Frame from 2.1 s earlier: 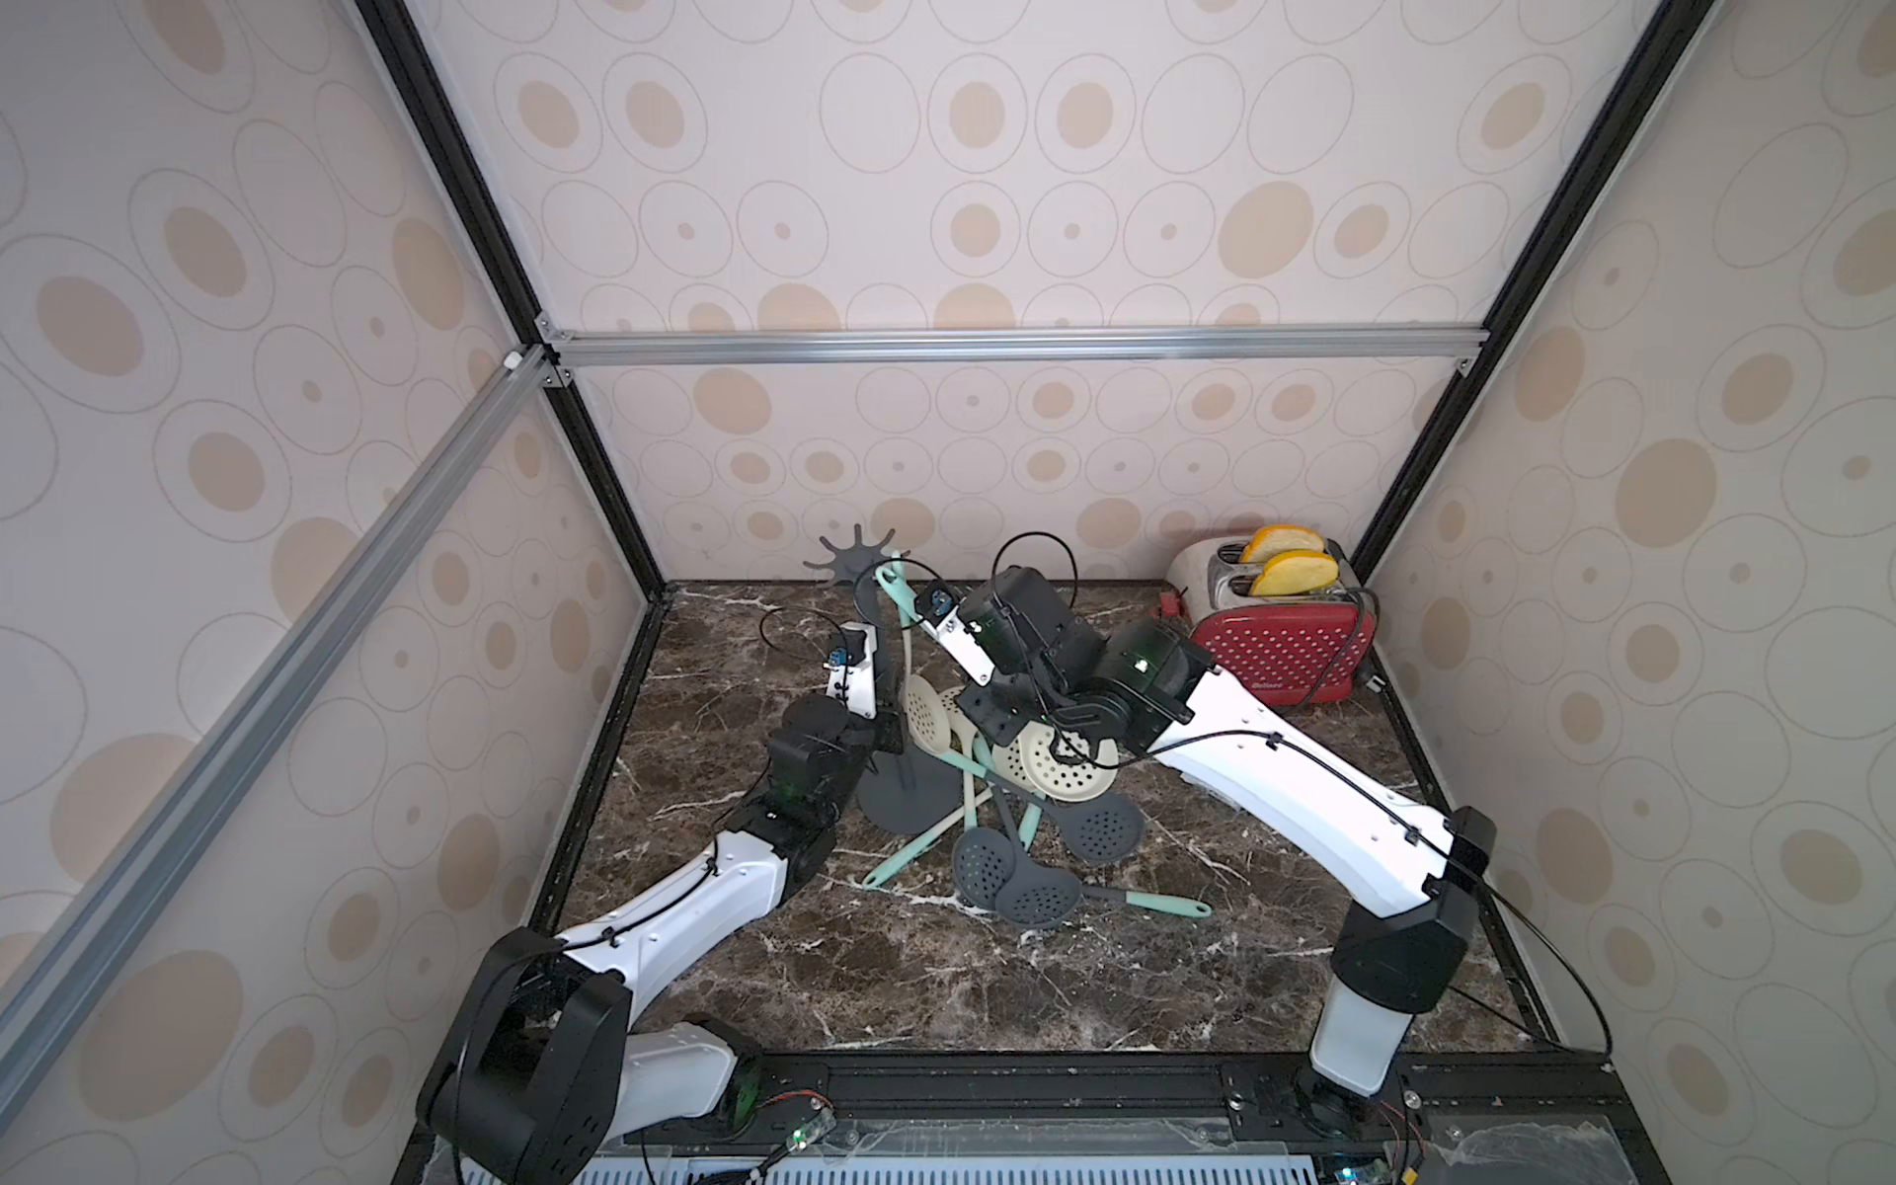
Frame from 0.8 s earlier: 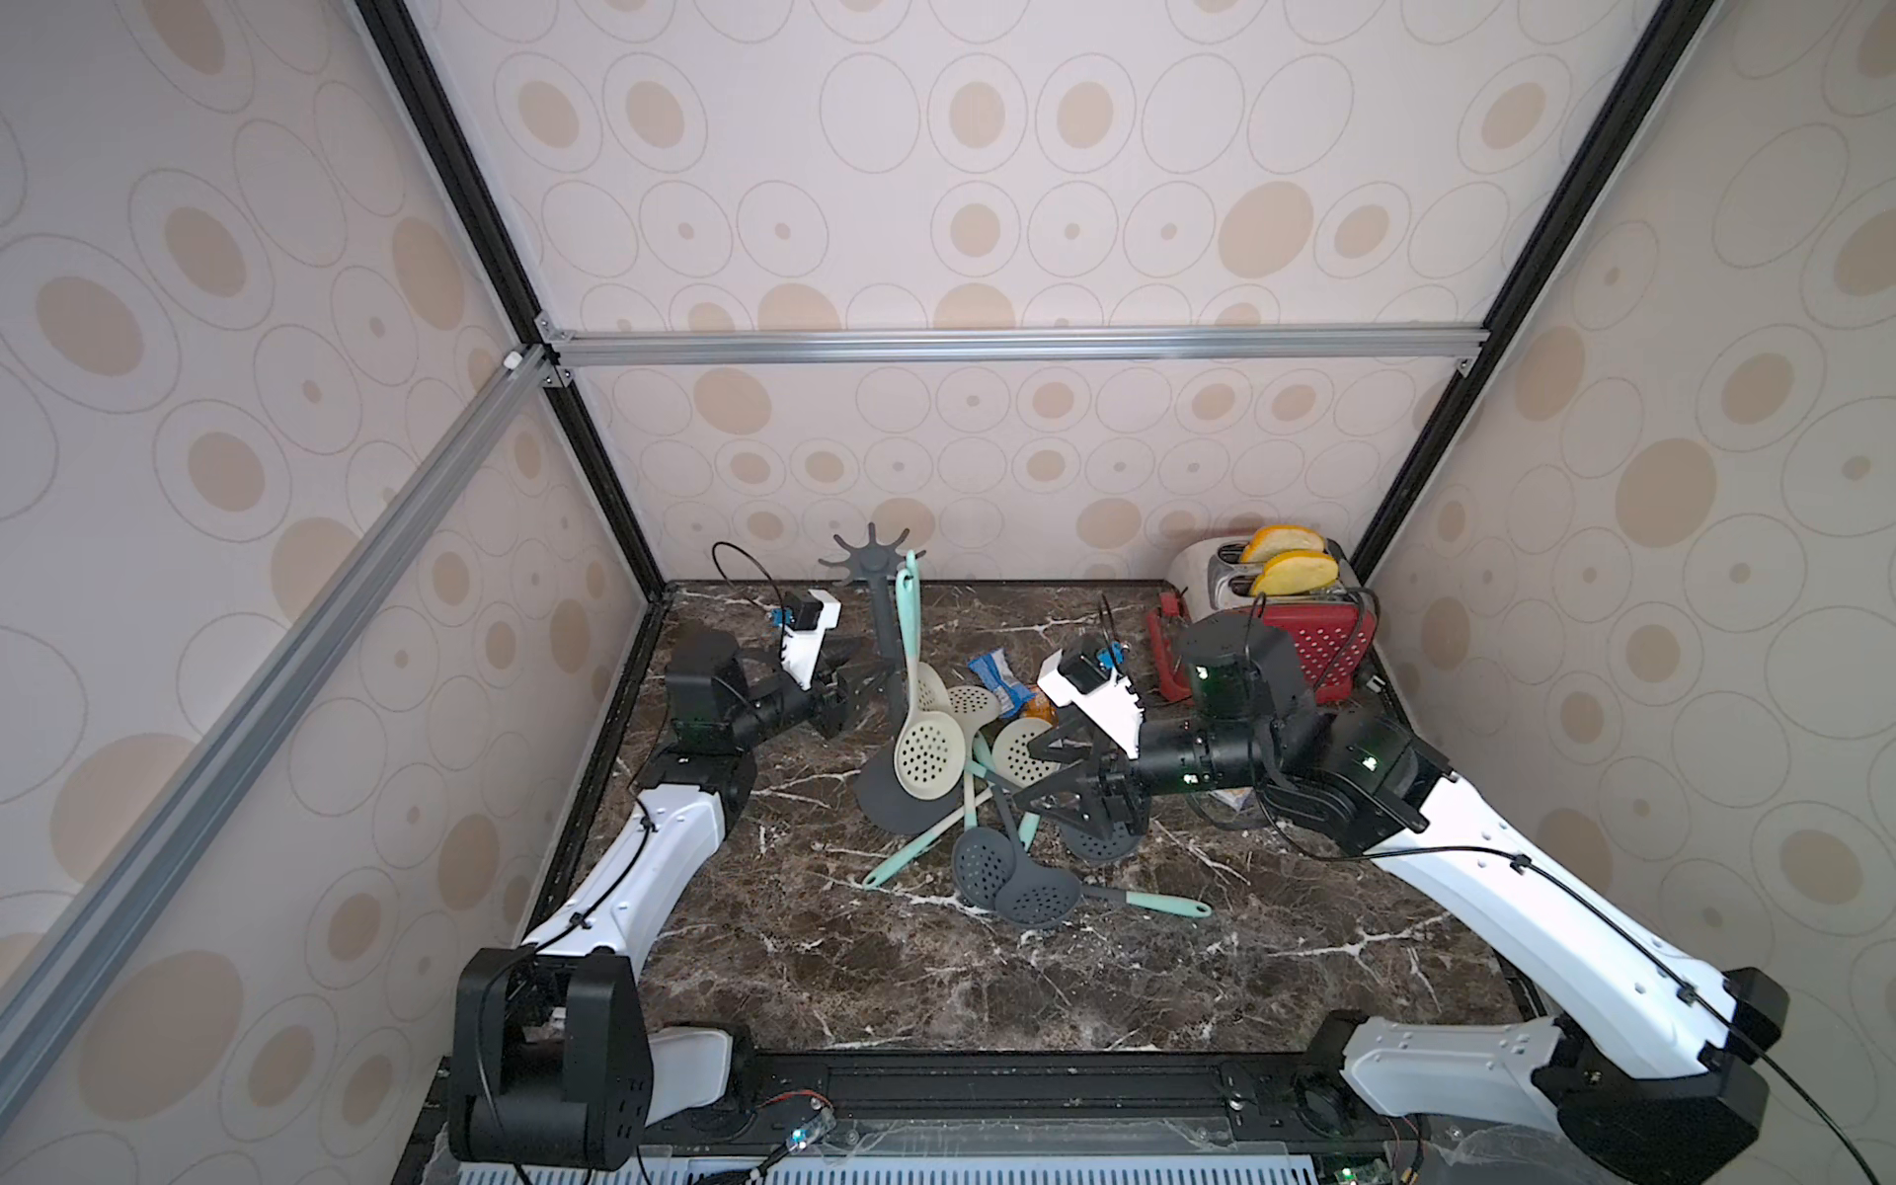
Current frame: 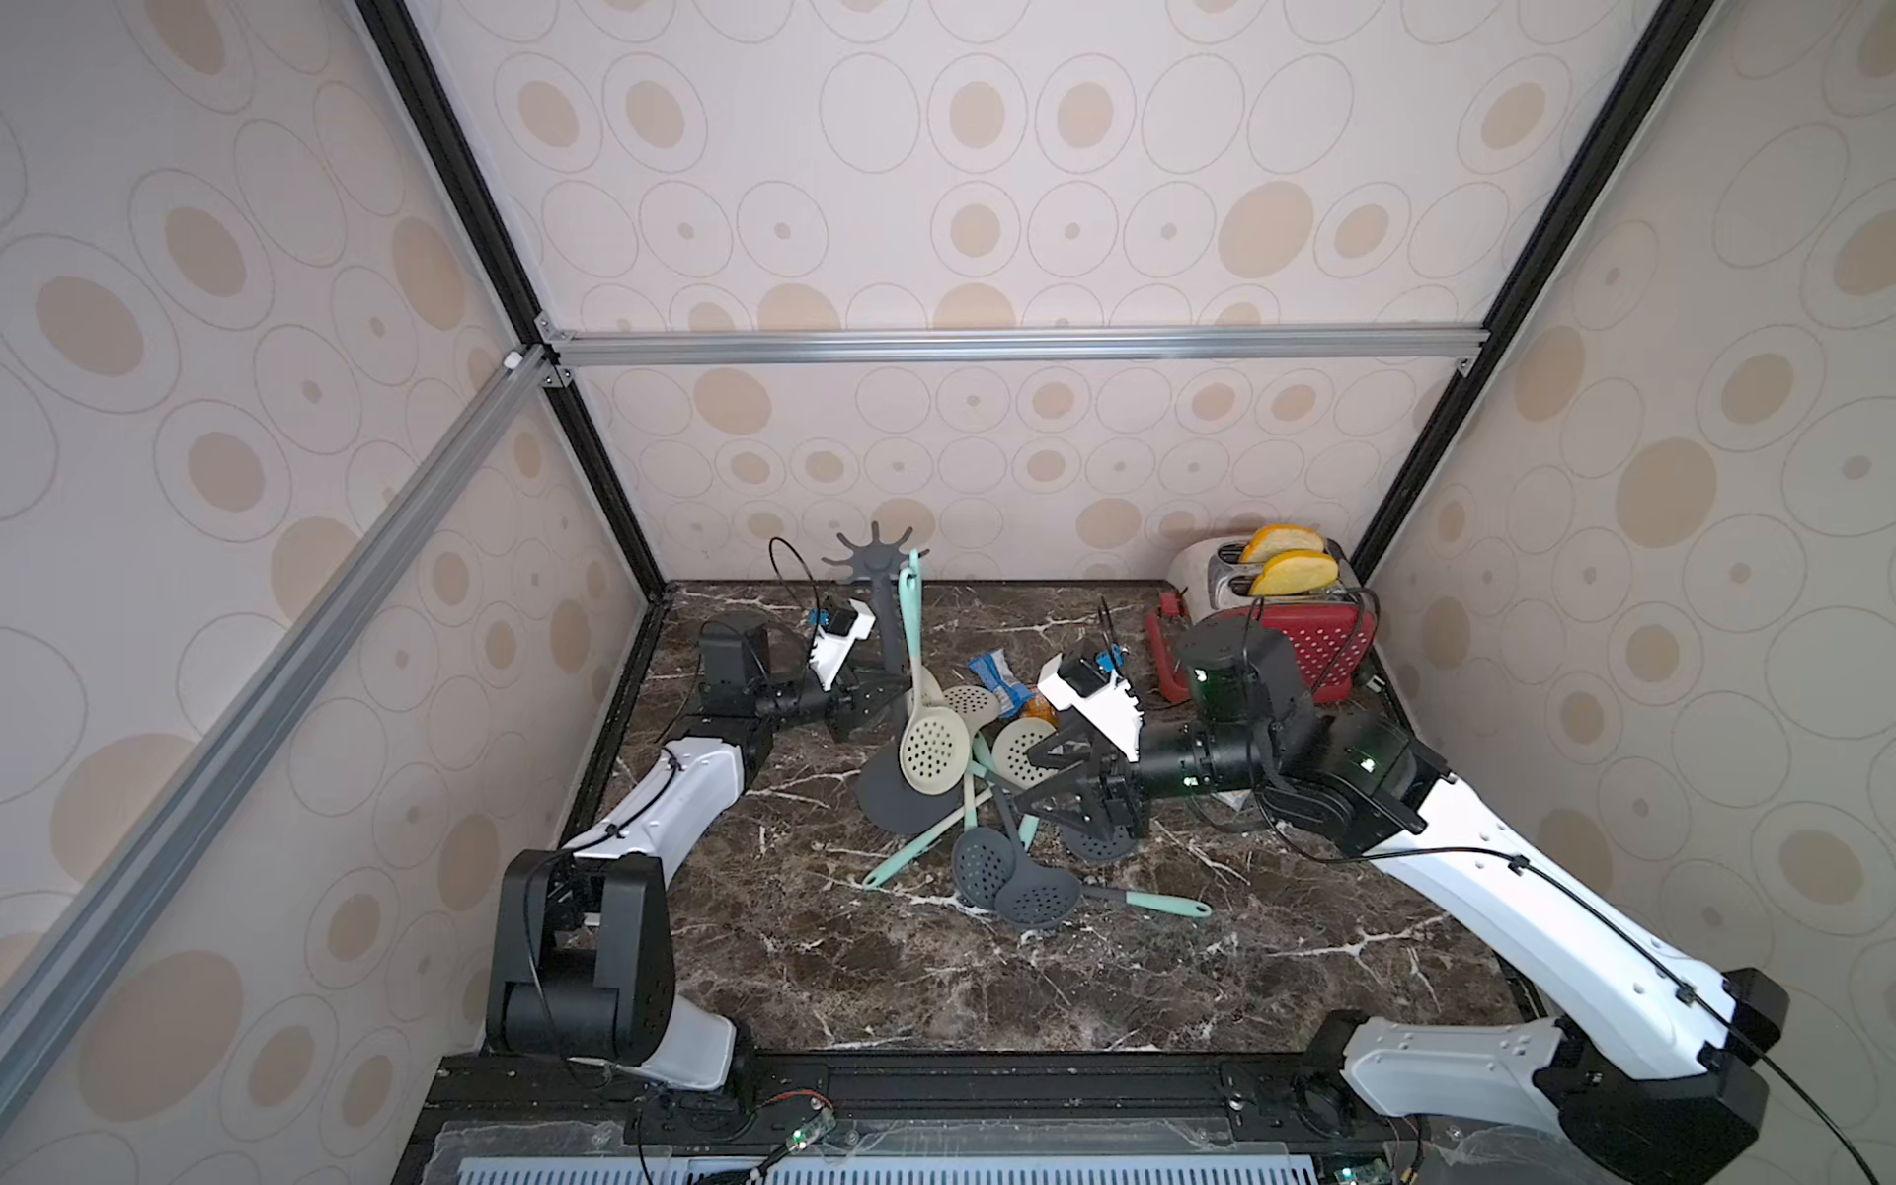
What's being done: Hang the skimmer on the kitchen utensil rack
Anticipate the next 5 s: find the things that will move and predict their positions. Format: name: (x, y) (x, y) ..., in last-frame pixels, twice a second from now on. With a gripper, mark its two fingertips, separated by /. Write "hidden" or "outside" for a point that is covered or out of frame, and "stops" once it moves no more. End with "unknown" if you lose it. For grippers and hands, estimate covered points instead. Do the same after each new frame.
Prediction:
cream skimmer with mint handle: (930, 681) (916, 665) (904, 656) (892, 654) (910, 661) stops
cream skimmer with mint handle: (969, 770) (969, 770) (969, 770) (969, 770) (969, 770) (969, 770) (969, 770) (969, 770) (969, 770) (972, 768) (992, 719)
cream utensil with mint handle: (915, 646) (895, 639) (869, 636) stops
robot's left gripper: (900, 671)/(907, 680) (882, 668)/(892, 674) (858, 663)/(872, 664) (861, 679)/(876, 676) (873, 679)/(896, 675) (803, 700)/(875, 685) (763, 789)/(849, 775) (799, 849)/(880, 836) (802, 859)/(883, 848) (778, 862)/(863, 850) (769, 856)/(854, 844)
robot's right gripper: (1018, 802)/(1030, 758) (1055, 803)/(1081, 767) (1085, 807)/(1156, 772) (1111, 830)/(1186, 800) (1112, 834)/(1188, 803) (1104, 850)/(1164, 821) (1048, 816)/(1085, 792) (1001, 741)/(1029, 734) (971, 732)/(1005, 730) (955, 744)/(989, 738) (980, 728)/(995, 726)

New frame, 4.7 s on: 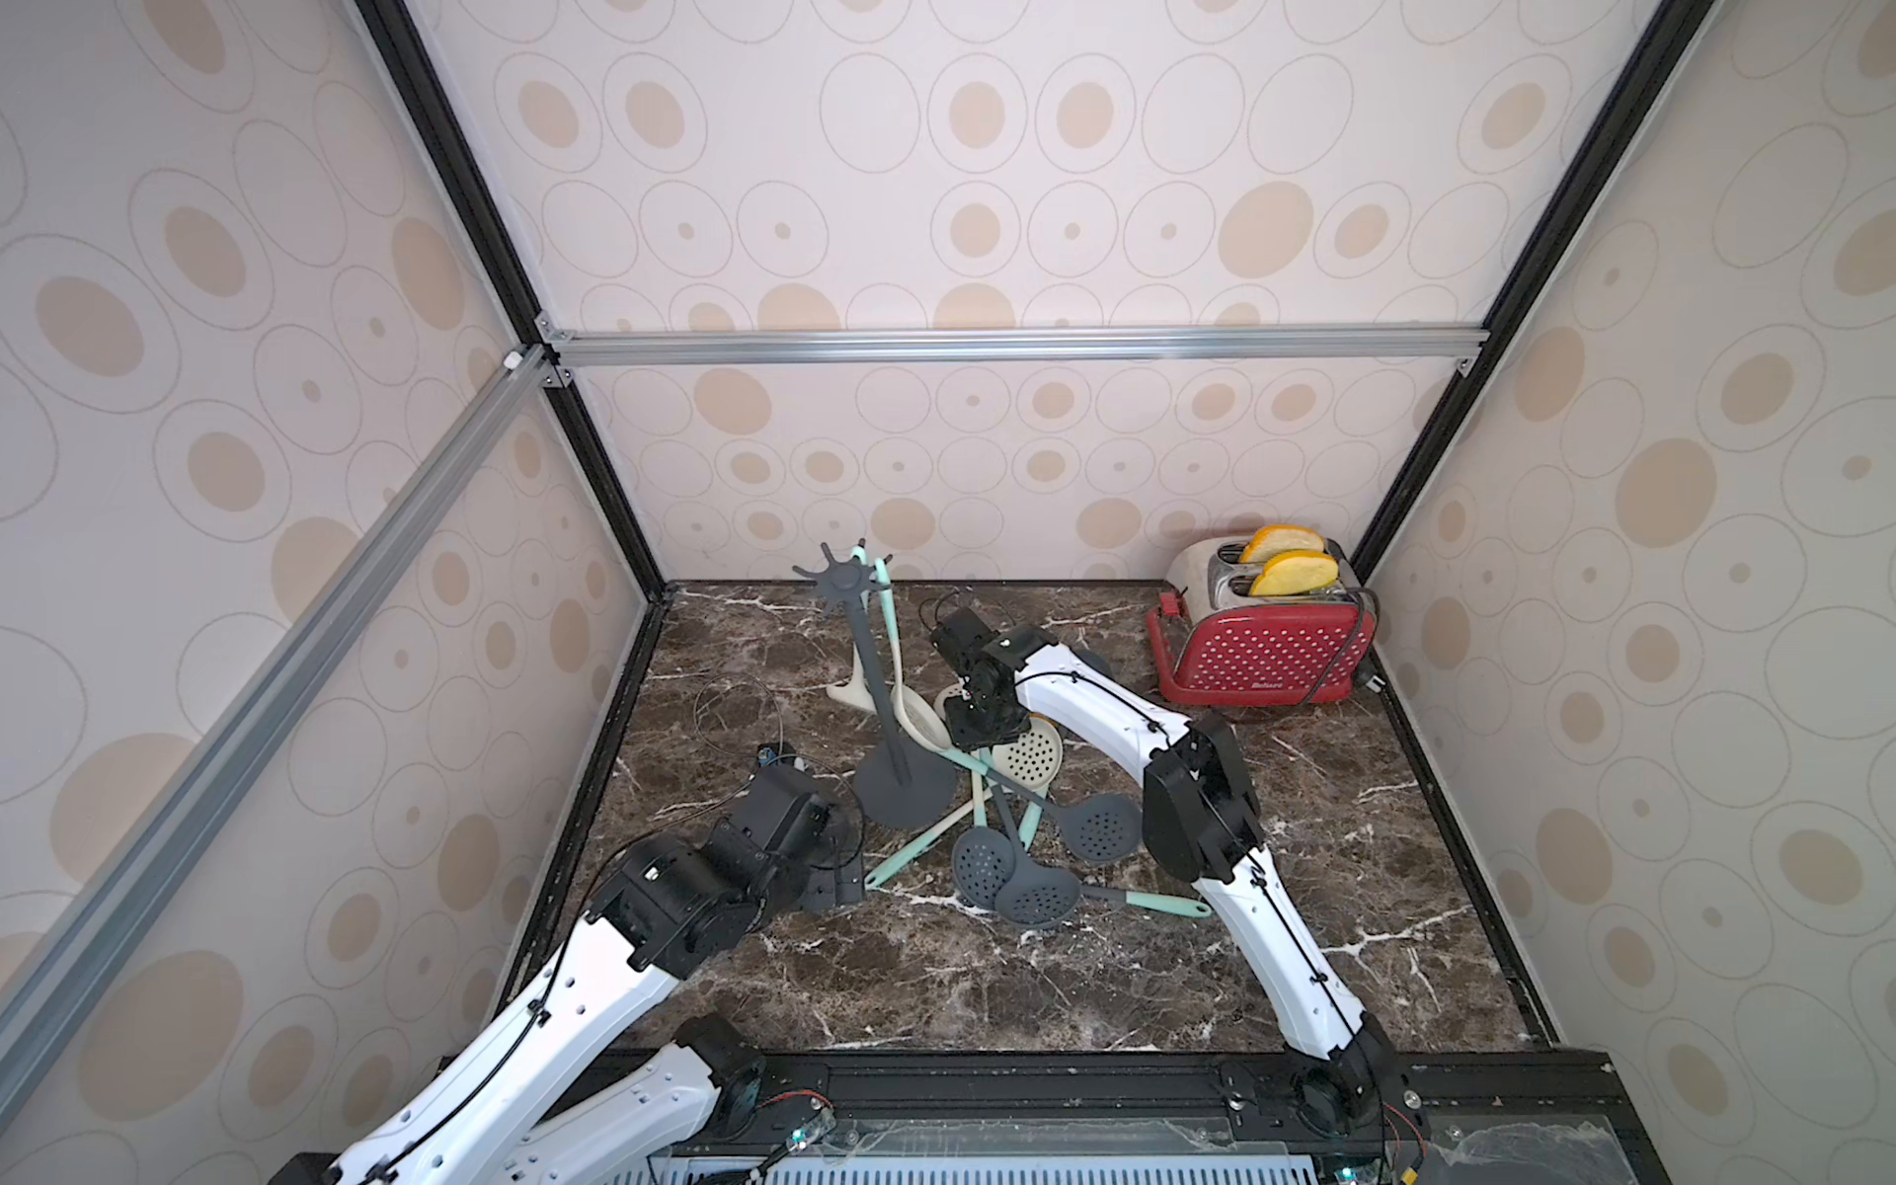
cream skimmer with mint handle: (975, 797) (975, 797) (977, 792) (975, 791) (975, 791) (975, 791) (1007, 778) (1094, 742) (1194, 684) (1205, 639) (1167, 616)
cream skimmer with mint handle: (975, 767) (1004, 687) (1044, 687) (1034, 702) (1034, 702) (1034, 702) (1052, 692) (1090, 699) (1113, 728) (1100, 740) (1093, 761)
grey skimmer with mint handle: (1043, 803) (1066, 785) (1047, 785) (1037, 794) (1037, 794) (1037, 794) (1064, 784) (1123, 778) (1164, 786) (1133, 787) (1093, 785)
grey skimmer with mint handle: (1019, 844) (1022, 827) (1042, 827) (1046, 829) (1046, 829) (1046, 829) (1075, 821) (1139, 815) (1186, 840) (1173, 869) (1158, 871)
robot's left gripper: (771, 866)/(857, 854) (775, 847)/(860, 840) (820, 816)/(880, 820) (856, 799)/(910, 814) (796, 809)/(880, 818) (806, 846)/(888, 847) (793, 846)/(875, 845) (833, 807)/(905, 813) (887, 751)/(953, 760) (900, 664)/(958, 661) (922, 612)/(970, 601)
robot's right gripper: (964, 744)/(985, 740) (1001, 685)/(1015, 685) (1085, 630)/(1087, 631) (1118, 638)/(1142, 644) (1068, 725)/(1109, 725) (1037, 750)/(1066, 748) (1052, 747)/(1056, 746) (1213, 697)/(1218, 696) (1310, 682)/(1317, 682) (1357, 638)/(1365, 639) (1297, 653)/(1301, 655)

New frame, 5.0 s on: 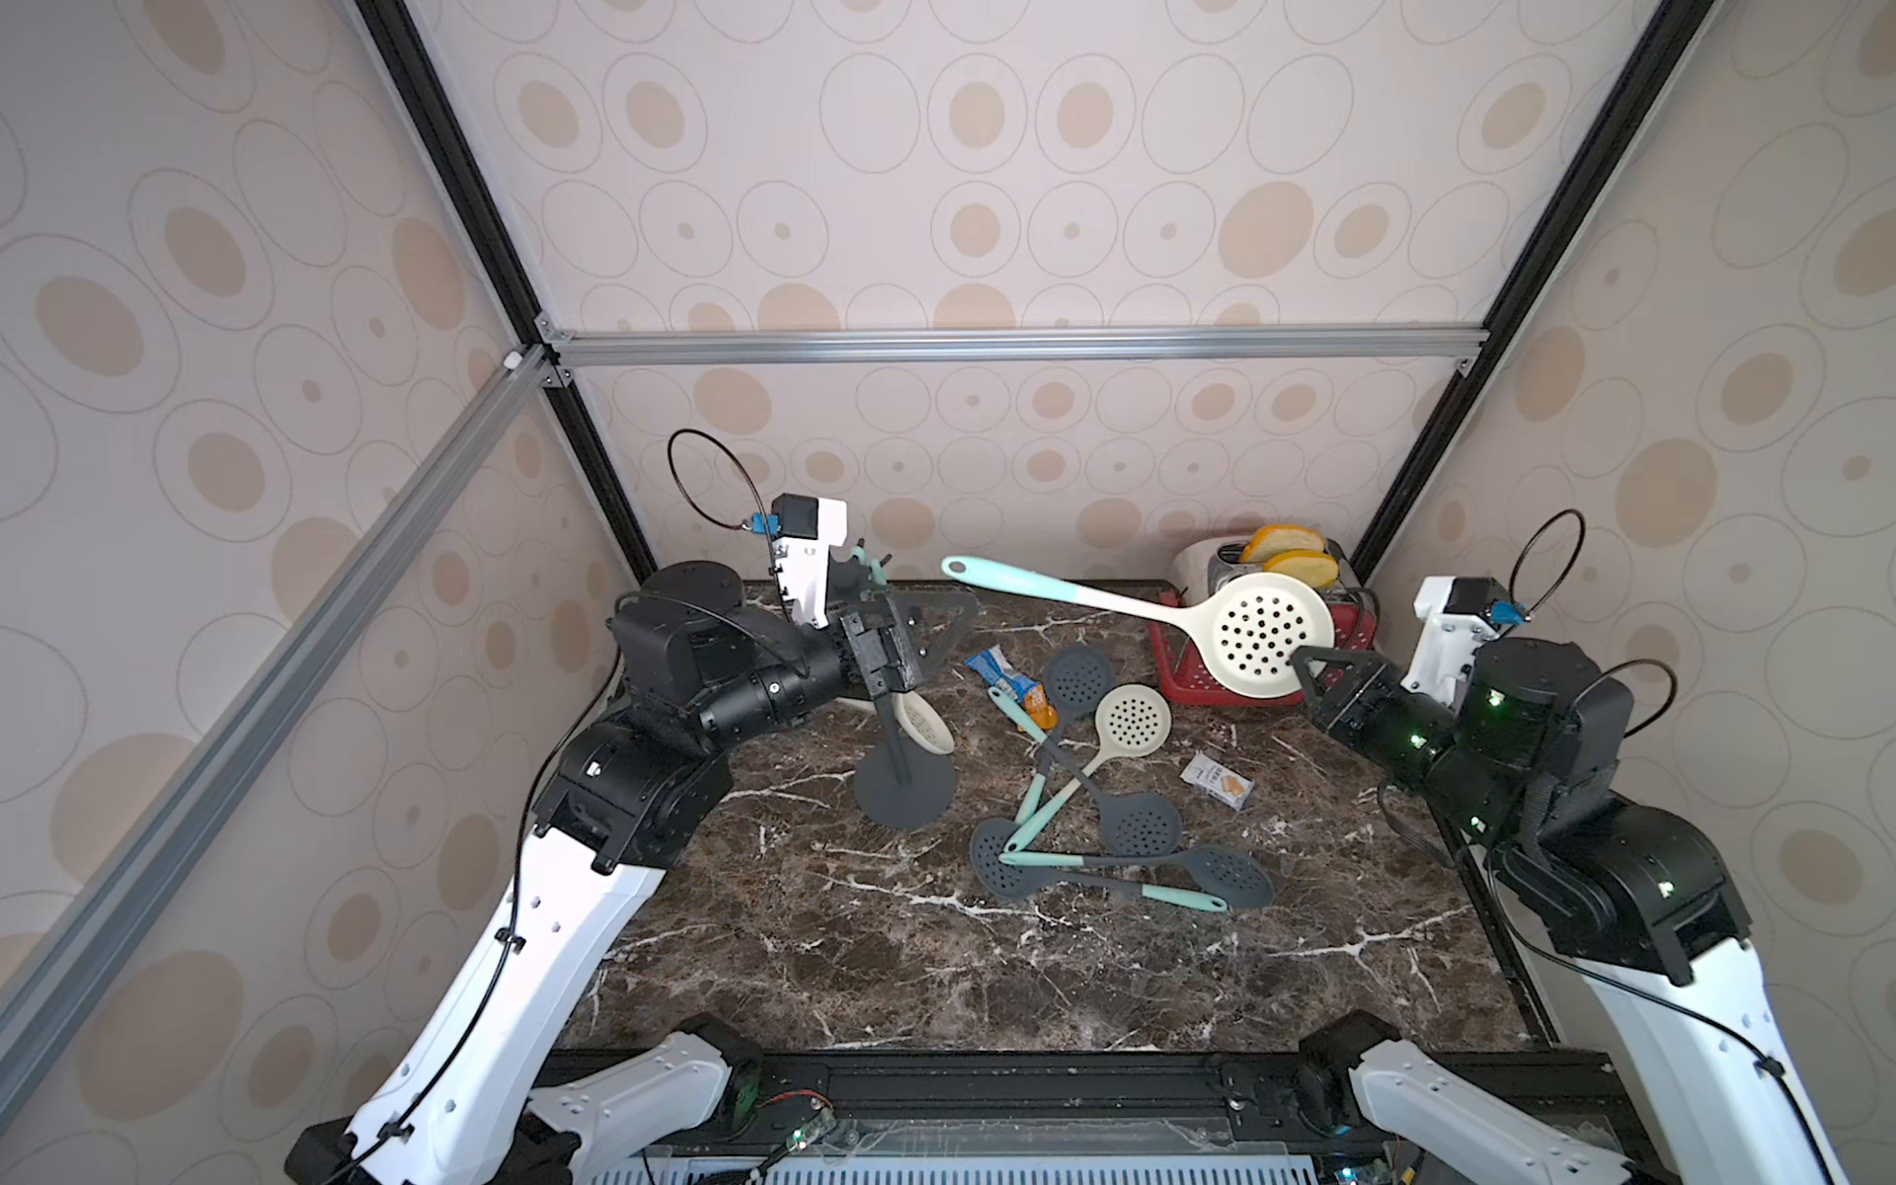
cream skimmer with mint handle: (1167, 616) (1135, 613) (1123, 613) (1108, 671) (1092, 732) (1075, 794) (1085, 797) (1094, 799) (1135, 818) (1143, 827) (1151, 836)
robot's left gripper: (922, 612)/(970, 601) (936, 569)/(960, 563) (943, 559)/(957, 556) (952, 558)/(956, 557) (943, 626)/(949, 627) (949, 680)/(954, 682) (951, 678)/(955, 680) (939, 672)/(952, 676) (803, 694)/(869, 712) (829, 651)/(885, 669) (815, 638)/(858, 647)
robot's right gripper: (1297, 653)/(1301, 656) (1256, 655)/(1258, 659) (1246, 657)/(1249, 661) (1236, 660)/(1239, 663) (1173, 671)/(1235, 630) (1038, 755)/(1061, 683) (986, 733)/(1003, 695) (990, 731)/(998, 716) (1059, 734)/(1069, 724) (1052, 753)/(1061, 742) (1073, 758)/(1081, 747)

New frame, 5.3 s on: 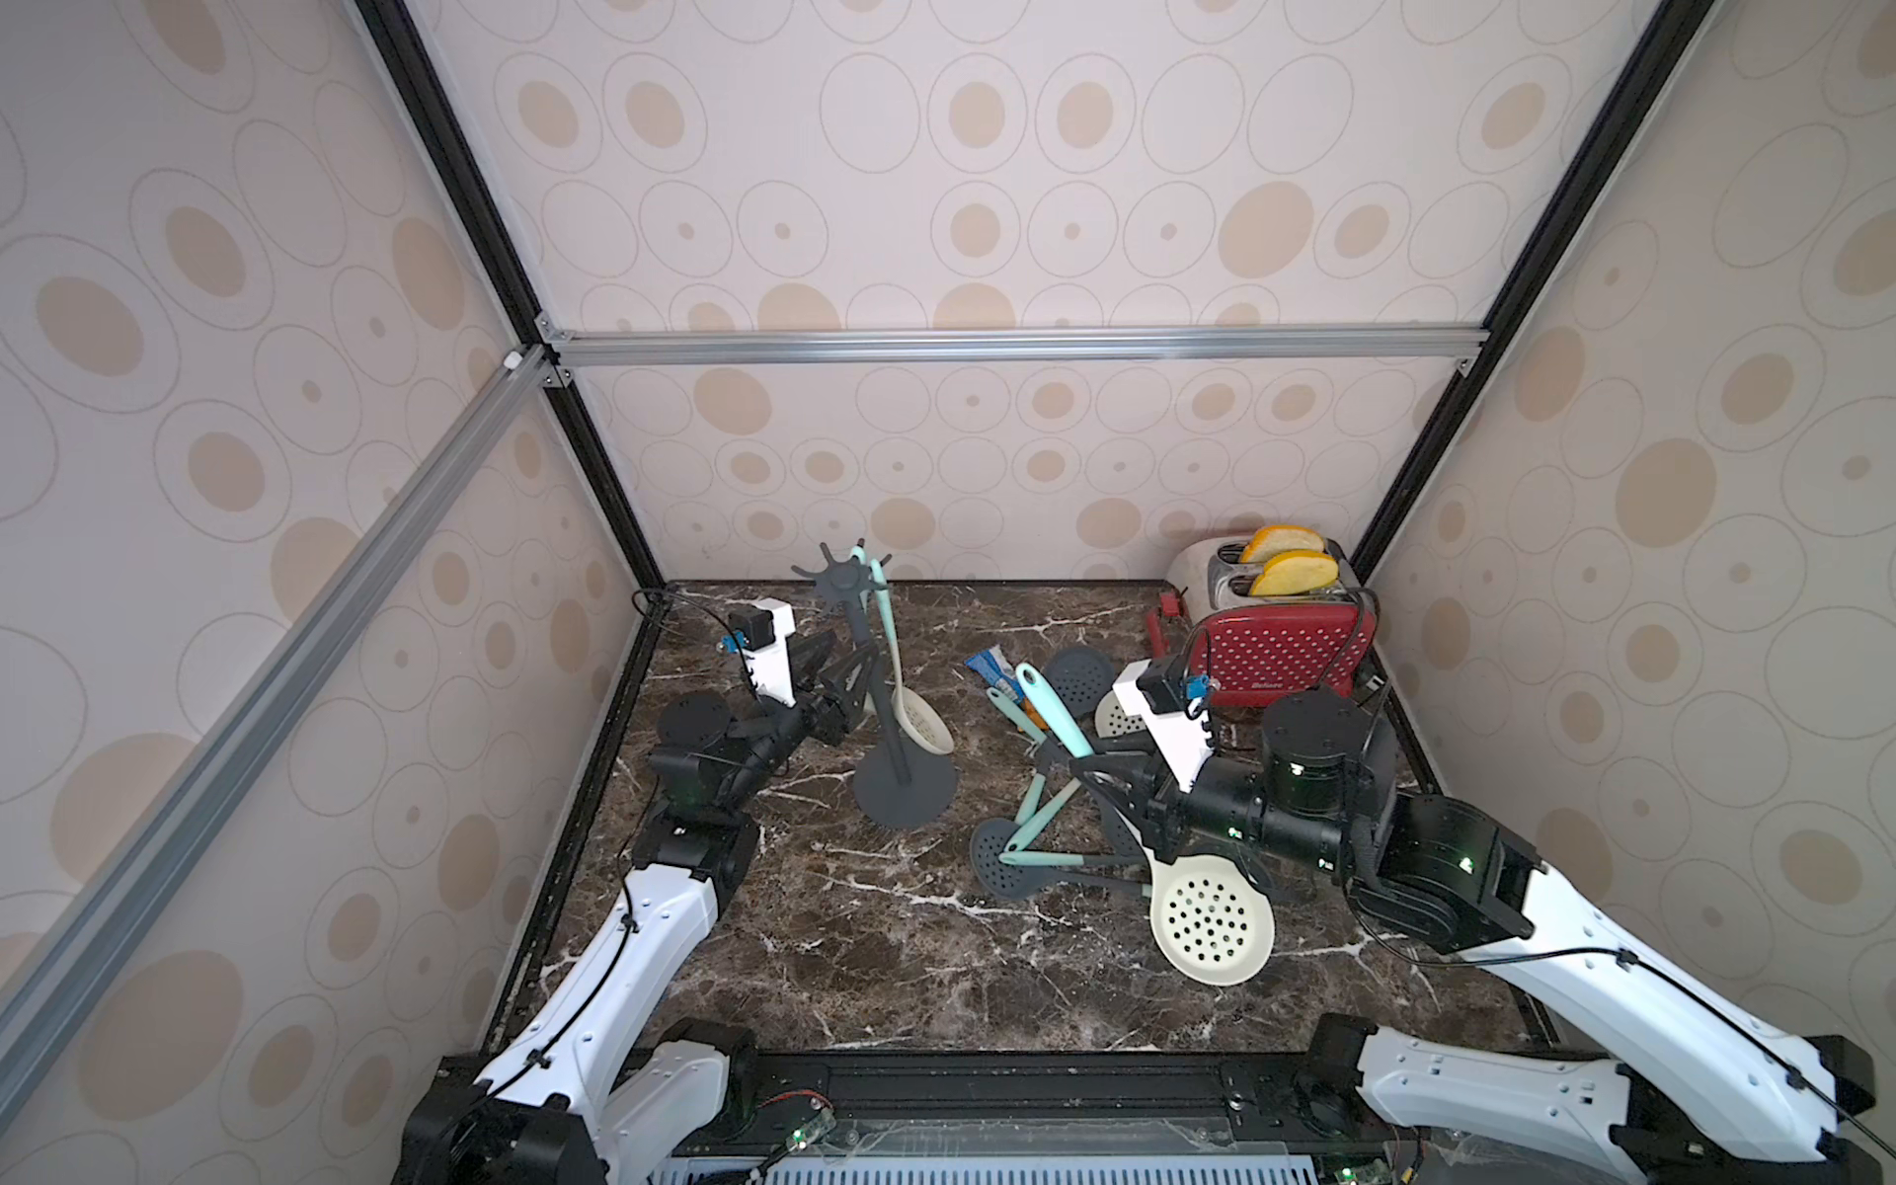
cream skimmer with mint handle: (1155, 841) (1155, 844) (1153, 844) (1118, 821) (1071, 777) (1031, 732) (1021, 729) (1017, 726) (979, 719) (932, 710) (897, 696)
robot's left gripper: (835, 635)/(871, 646) (853, 649)/(878, 656) (868, 660)/(884, 665) (868, 659)/(880, 664) (875, 673)/(886, 677) (876, 674)/(887, 679) (876, 675)/(887, 679) (876, 675)/(887, 679) (876, 675)/(888, 680) (875, 674)/(887, 679) (859, 668)/(872, 671)
robot's right gripper: (1074, 762)/(1083, 751) (1075, 765)/(1083, 754) (1069, 767)/(1077, 756) (1068, 754)/(1077, 744) (976, 705)/(983, 696) (946, 664)/(951, 656) (936, 677)/(941, 670) (935, 664)/(941, 656) (929, 664)/(935, 657) (914, 673)/(920, 666) (993, 705)/(1025, 668)

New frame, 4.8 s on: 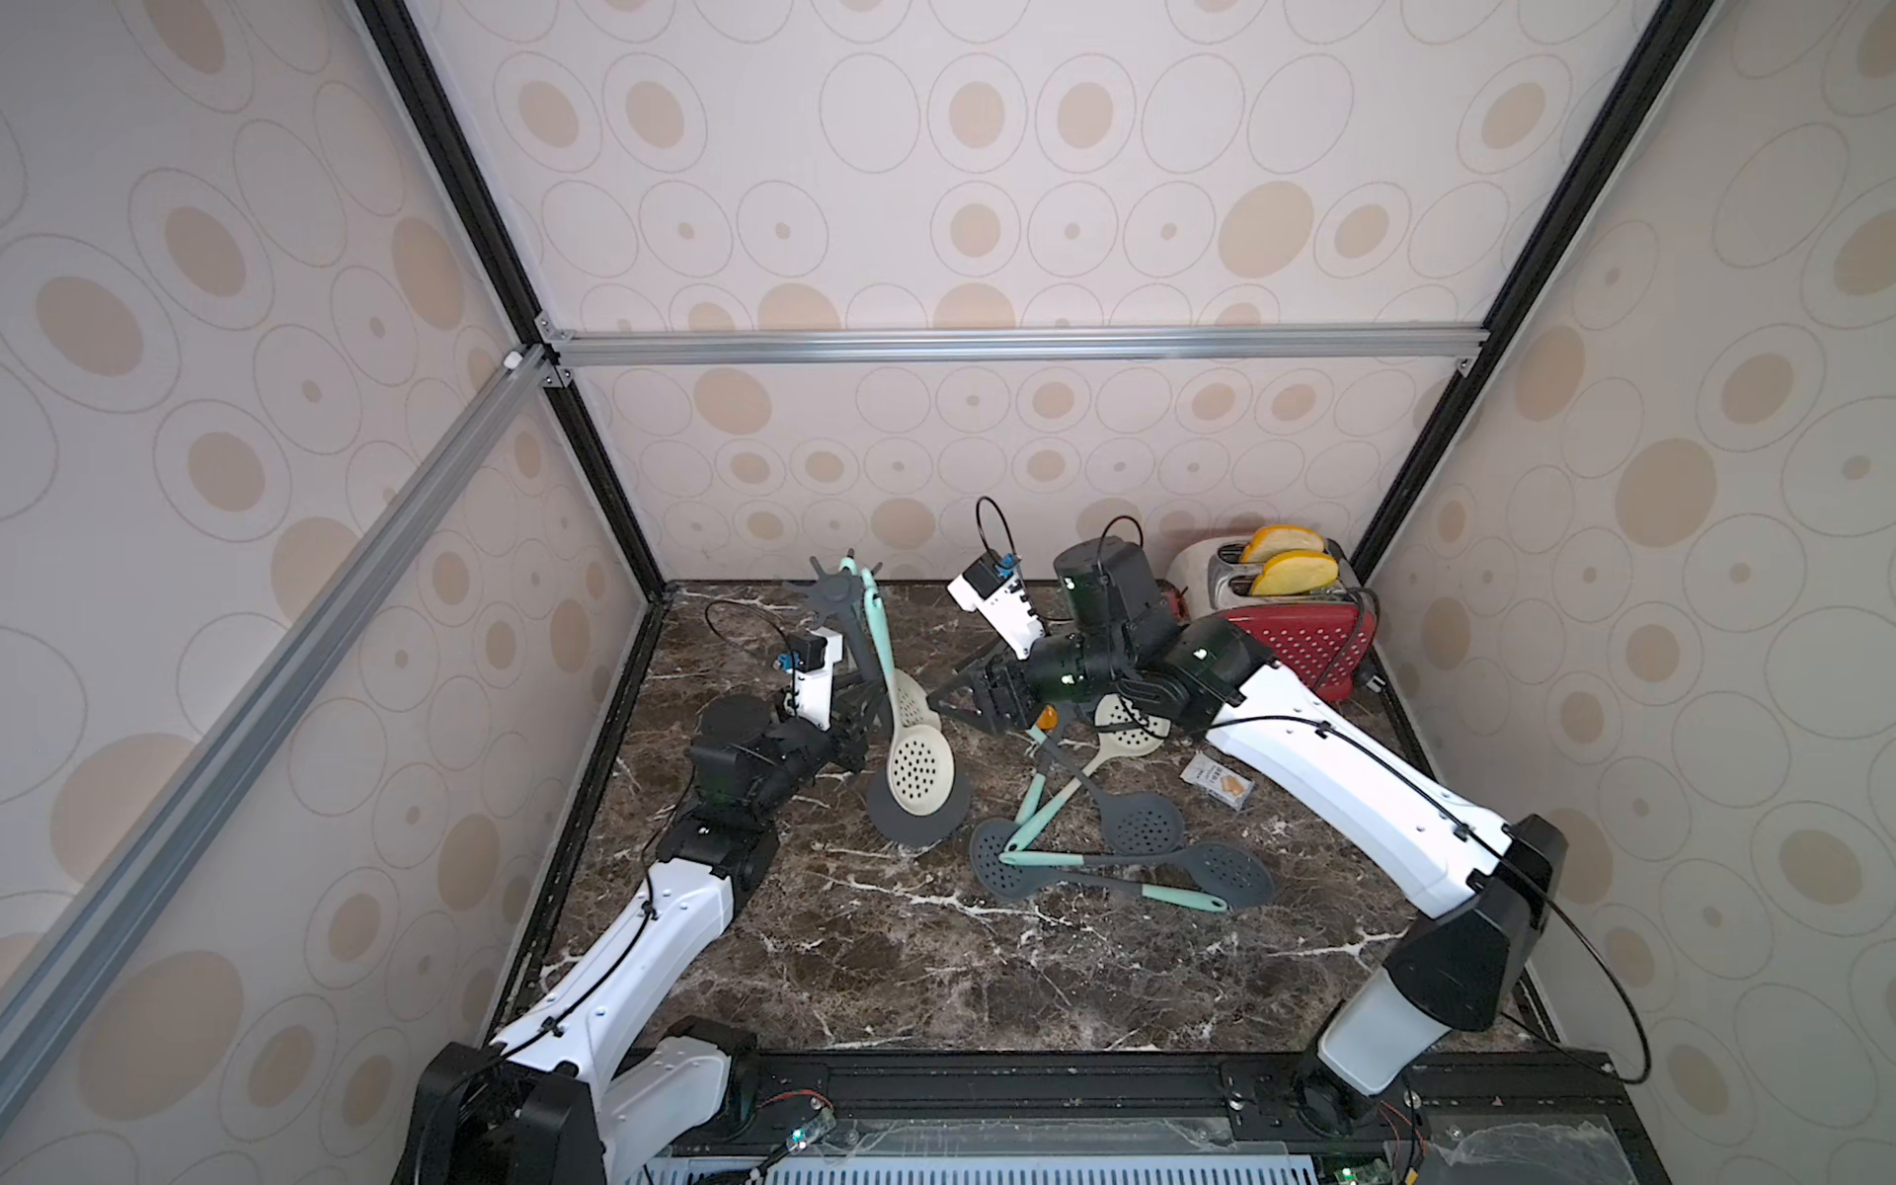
cream skimmer with mint handle: (904, 705) (886, 681) (910, 670) stops
cream skimmer with mint handle: (1093, 761) (1093, 761) (1093, 761) (1093, 761) (1093, 761) (1093, 761) (1093, 761) (1095, 758) (1136, 728) (1219, 667) (1196, 683)
grey skimmer with mint handle: (1093, 785) (1093, 785) (1093, 785) (1093, 785) (1093, 785) (1093, 785) (1093, 785) (1097, 782) (1123, 768) (1161, 764) (1117, 779)
robot's left gripper: (870, 674)/(882, 679) (850, 659)/(863, 661) (856, 659)/(871, 657) (821, 680)/(866, 668) (758, 772)/(835, 752) (776, 840)/(860, 830) (789, 848)/(864, 832) (802, 854)/(864, 844) (794, 832)/(857, 825) (792, 774)/(858, 777) (854, 729)/(918, 735)
robot's right gripper: (930, 702)/(958, 671) (1063, 728)/(1098, 692) (1124, 780)/(1166, 754) (1146, 821)/(1202, 793) (1139, 790)/(1194, 781) (1144, 749)/(1191, 741) (1127, 733)/(1164, 724) (1140, 720)/(1152, 717) (1193, 673)/(1200, 672) (1333, 626)/(1342, 629) (1304, 663)/(1309, 668)

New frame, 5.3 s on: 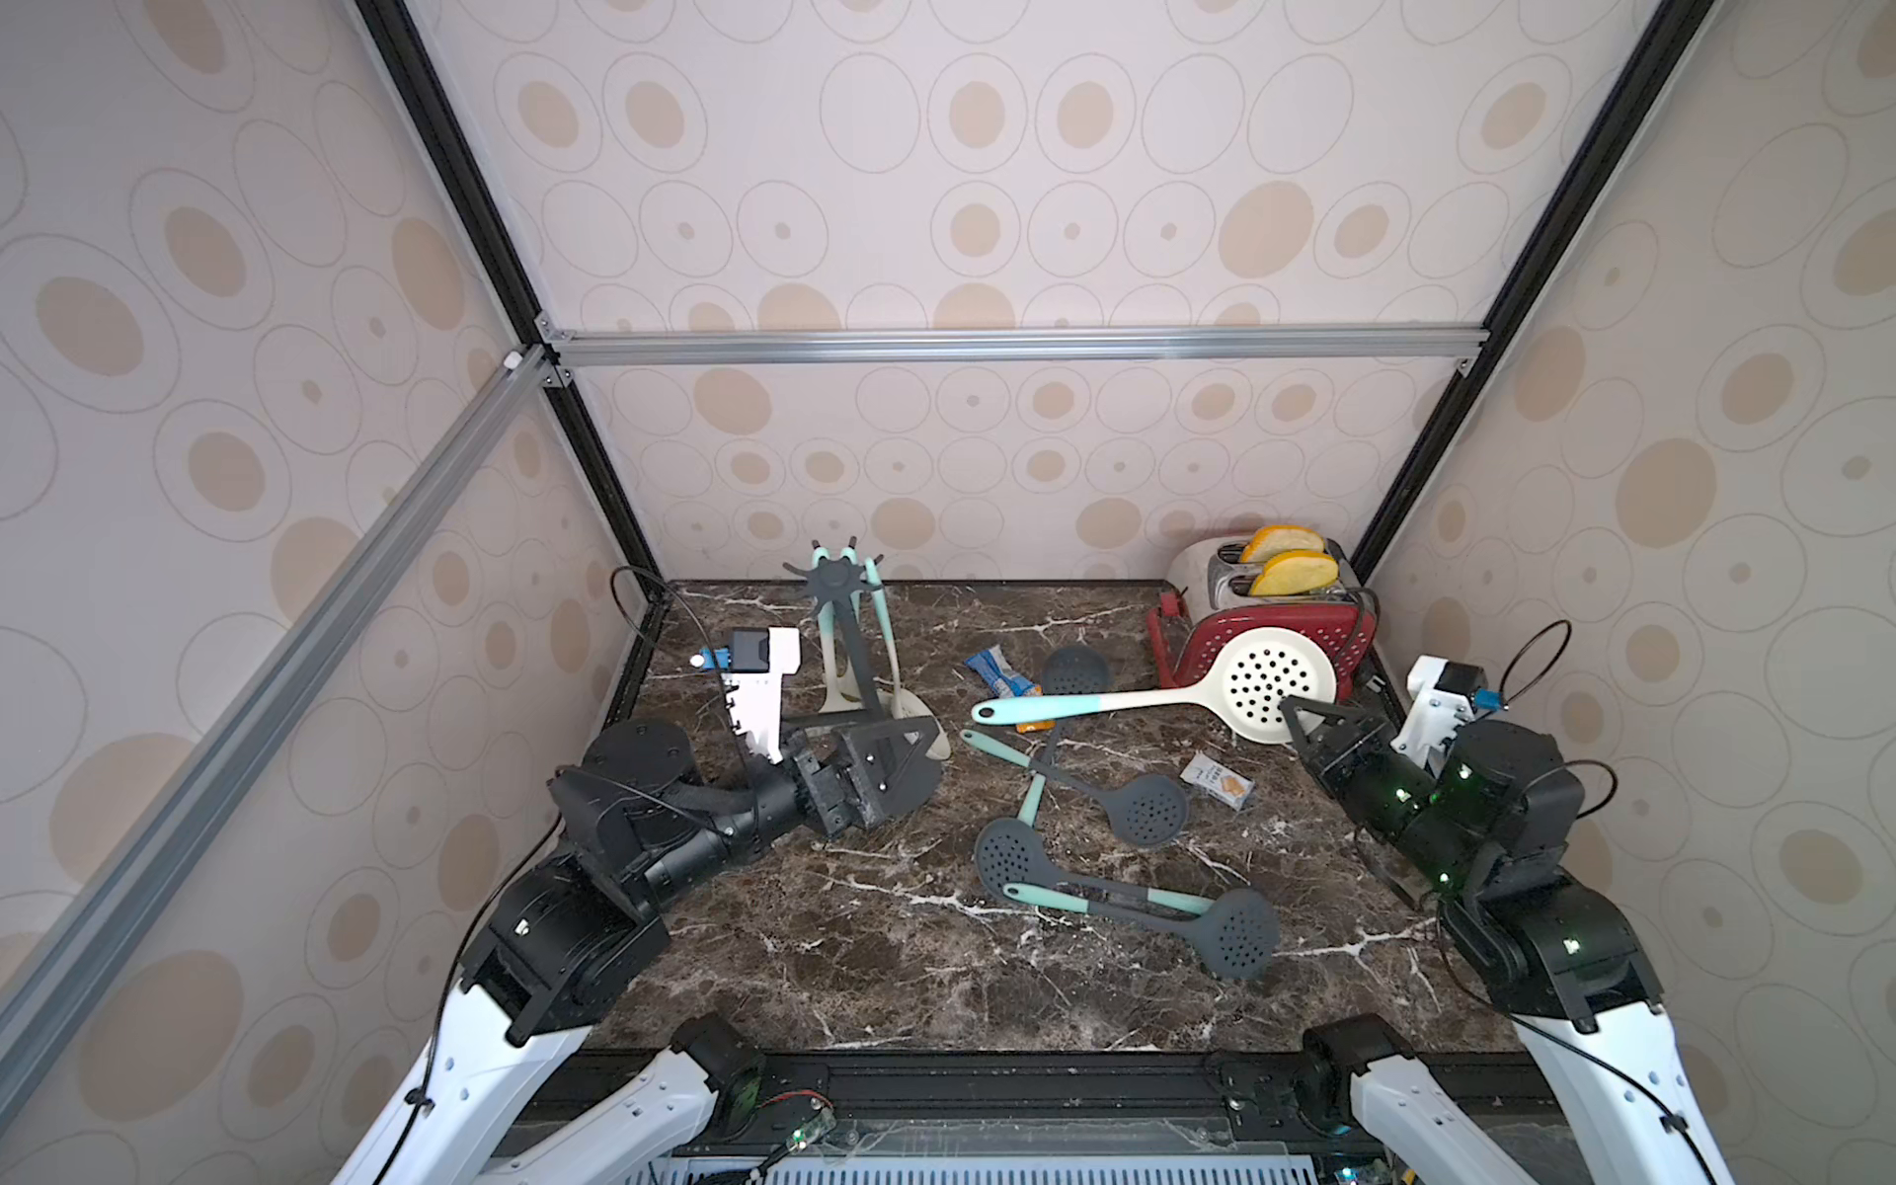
cream skimmer with mint handle: (1182, 693) (1165, 691) (1144, 697) (1123, 710) (1067, 764) (1047, 818) (1037, 853) (1040, 850) (1040, 841) (1045, 832) (1051, 822)
grey skimmer with mint handle: (1161, 921) (1153, 997) stops
robot's left gripper: (887, 720)/(939, 723) (943, 706)/(971, 704) (959, 719)/(975, 718) (971, 735)/(974, 735) (947, 738)/(953, 739) (923, 791)/(930, 794) (930, 794)/(937, 798) (931, 794)/(938, 798) (934, 789)/(940, 792) (928, 777)/(939, 783) (801, 715)/(851, 726)
robot's right gripper: (1285, 700)/(1288, 705) (1258, 691)/(1260, 695) (1244, 693)/(1247, 697) (1238, 694)/(1240, 699) (1216, 686)/(1273, 695) (1076, 821)/(1098, 738) (960, 832)/(970, 771) (961, 830)/(975, 783) (955, 822)/(966, 787) (953, 822)/(958, 804) (967, 764)/(978, 751)

